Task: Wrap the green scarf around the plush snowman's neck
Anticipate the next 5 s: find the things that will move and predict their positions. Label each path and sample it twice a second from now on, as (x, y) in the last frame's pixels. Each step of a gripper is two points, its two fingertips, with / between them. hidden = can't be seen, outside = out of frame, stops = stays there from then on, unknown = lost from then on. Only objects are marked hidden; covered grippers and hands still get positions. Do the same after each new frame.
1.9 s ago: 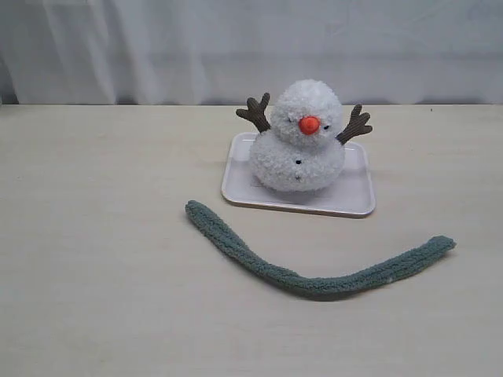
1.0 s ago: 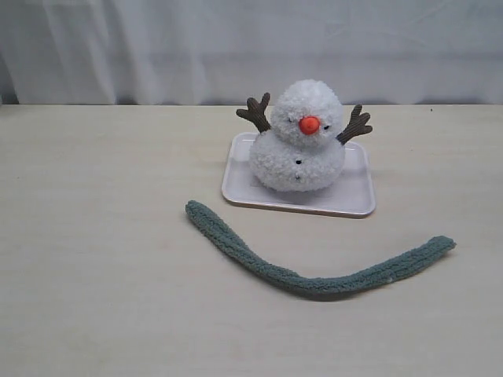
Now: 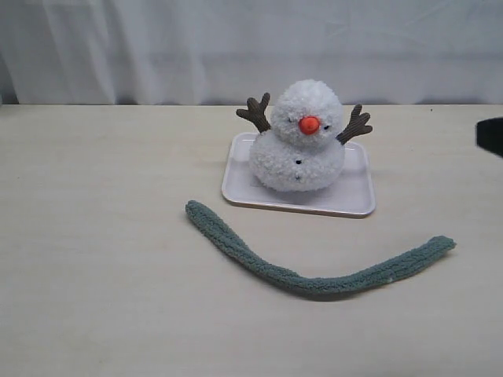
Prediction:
green scarf: (316, 262) (316, 262) (316, 262) (315, 260) (314, 228) (403, 112) (397, 94) (339, 73) (303, 101) (293, 107) (296, 113)
robot's right gripper: (480, 132)/outside (391, 255)/(410, 208) (396, 291)/(397, 240) (390, 281)/(390, 253) (366, 217)/(365, 213) outside outside outside (306, 27)/(309, 24) (291, 21)/(294, 19) (273, 3)/(276, 1)

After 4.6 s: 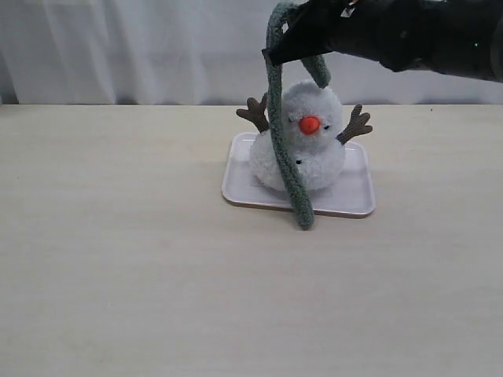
green scarf: (292, 106) (296, 114) (300, 123) (304, 131) (302, 129) (299, 132) (296, 134) (302, 137) (311, 136) (309, 134) (308, 140)
robot's right gripper: (289, 22)/(292, 20) (275, 1)/outside (326, 60)/(328, 59) (352, 100)/(355, 99) (351, 95)/(354, 94) (344, 116)/(346, 115) (332, 116)/(335, 116) (315, 119)/(318, 119) (344, 113)/(347, 113) (349, 113)/(352, 113) (345, 134)/(348, 134)

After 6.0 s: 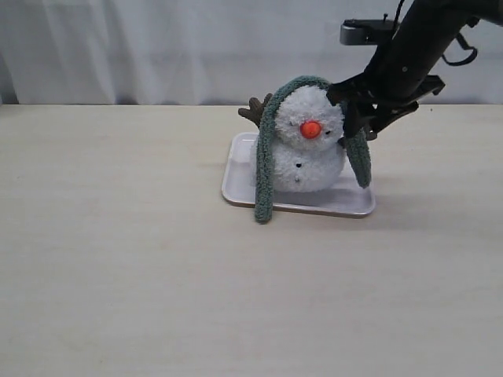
green scarf: (303, 140) (303, 140) (303, 140) (303, 140) (303, 137) (304, 128) (305, 131) stops
robot's right gripper: (343, 134)/(370, 131) (350, 60)/(372, 55) (317, 74)/(335, 69) (307, 84)/(324, 72) (310, 82)/(313, 80) (323, 67)/(325, 66) (321, 102)/(323, 101) (321, 107)/(331, 100) (332, 86)/(349, 76) (349, 109)/(369, 107) (349, 171)/(373, 165)

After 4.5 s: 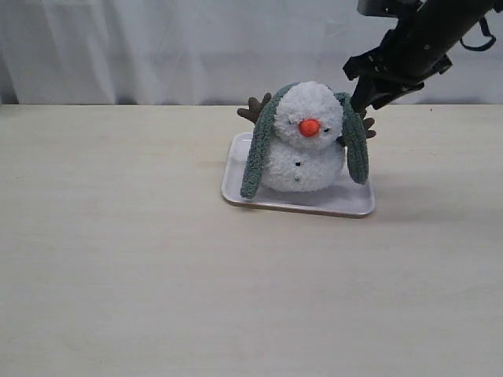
green scarf: (304, 133) (304, 133) (303, 133) (301, 133) (299, 135) (296, 139) (297, 140) (299, 141) stops
robot's right gripper: (349, 109)/(369, 107) (349, 171)/(373, 165) (355, 180)/(379, 170) (340, 169)/(359, 162) (325, 176)/(327, 175) (320, 186)/(321, 185) (317, 197)/(322, 196) (320, 188)/(342, 179) (319, 198)/(342, 192) (309, 221)/(330, 221) (245, 205)/(269, 194)

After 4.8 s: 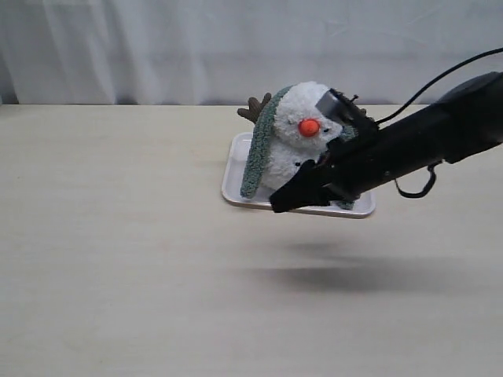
green scarf: (299, 144) (299, 144) (299, 144) (299, 144) (297, 144) (295, 143) (299, 147) (306, 151) (311, 151) (316, 146) (320, 144)
robot's right gripper: (273, 203)/(291, 201) (238, 167)/(269, 152) (240, 139)/(276, 133) (245, 150)/(279, 146) (235, 160)/(259, 156) (234, 165)/(236, 164) (252, 174)/(255, 173) (267, 188)/(270, 187) (282, 189)/(284, 188) (295, 145)/(298, 144) (320, 160)/(322, 159)

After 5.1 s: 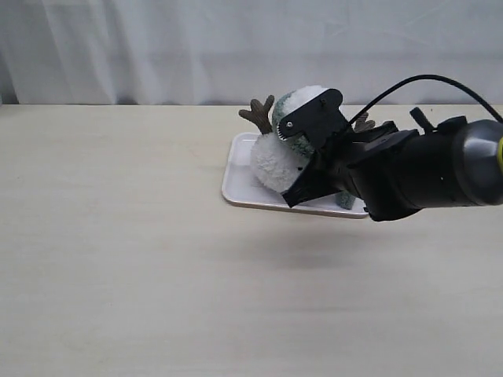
green scarf: (321, 145) (314, 146) (309, 147) (309, 147) (309, 147) (309, 147) (309, 147) (313, 156) (311, 154) stops
robot's right gripper: (320, 163)/(323, 162) (285, 179)/(308, 162) (282, 76)/(287, 73) outside (184, 24)/(187, 23) (285, 59)/(288, 58) (274, 96)/(276, 95) (276, 115)/(278, 114) (277, 101)/(280, 100) (274, 107)/(277, 106) (266, 135)/(268, 134)

